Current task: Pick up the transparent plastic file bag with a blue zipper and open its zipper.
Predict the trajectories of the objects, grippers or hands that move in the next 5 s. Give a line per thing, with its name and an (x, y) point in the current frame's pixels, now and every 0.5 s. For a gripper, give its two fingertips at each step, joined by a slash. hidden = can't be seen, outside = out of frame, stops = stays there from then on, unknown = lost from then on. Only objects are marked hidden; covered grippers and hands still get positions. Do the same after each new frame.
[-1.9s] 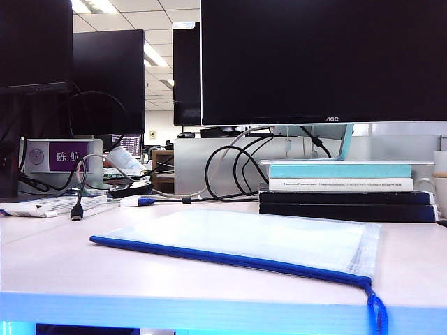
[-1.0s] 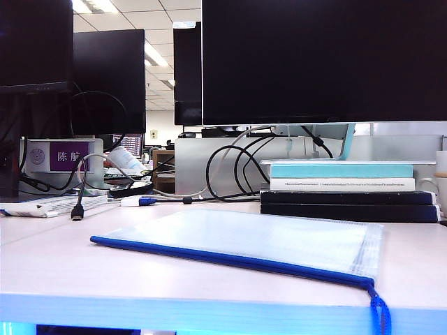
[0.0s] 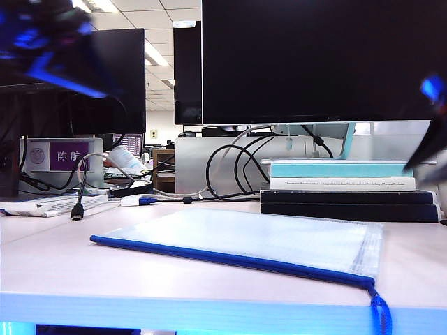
transparent file bag with blue zipper: (260, 241) (260, 241) (257, 236) (237, 205) (210, 159) (202, 143) (203, 146) (218, 143) (170, 153) (168, 128) (181, 108)
left gripper: (105, 96)/(121, 94) (132, 96)/(150, 94) (147, 101)/(169, 96) (176, 93)/(219, 66) (218, 84)/(231, 63) (258, 97)/(261, 87) (279, 118)/(288, 115) (219, 42)/(224, 37) (140, 11)/(144, 8) outside outside
right gripper: (403, 172)/(421, 181) (377, 197)/(394, 207) (372, 213)/(387, 222) (315, 138)/(320, 142) (266, 59)/(269, 62) (245, 32)/(248, 36) (241, 35)/(244, 39) (267, 29)/(273, 45) (277, 23)/(295, 57) outside outside

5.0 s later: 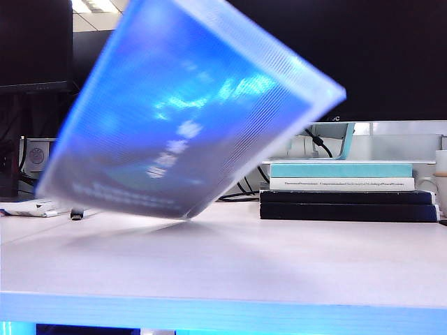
transparent file bag with blue zipper: (182, 108) (180, 109) (178, 110) (194, 107) (218, 104) (240, 101) (250, 94) (265, 112) (298, 183) (331, 254) (337, 257)
left gripper: outside outside outside outside outside outside (50, 147)/(57, 145) (73, 118)/(102, 105) (86, 90)/(131, 71) (87, 75)/(132, 58) (56, 62)/(90, 44)
right gripper: outside outside outside outside (191, 0)/(195, 3) outside outside outside (309, 61)/(316, 64) (357, 94)/(373, 99) (369, 48)/(386, 57)

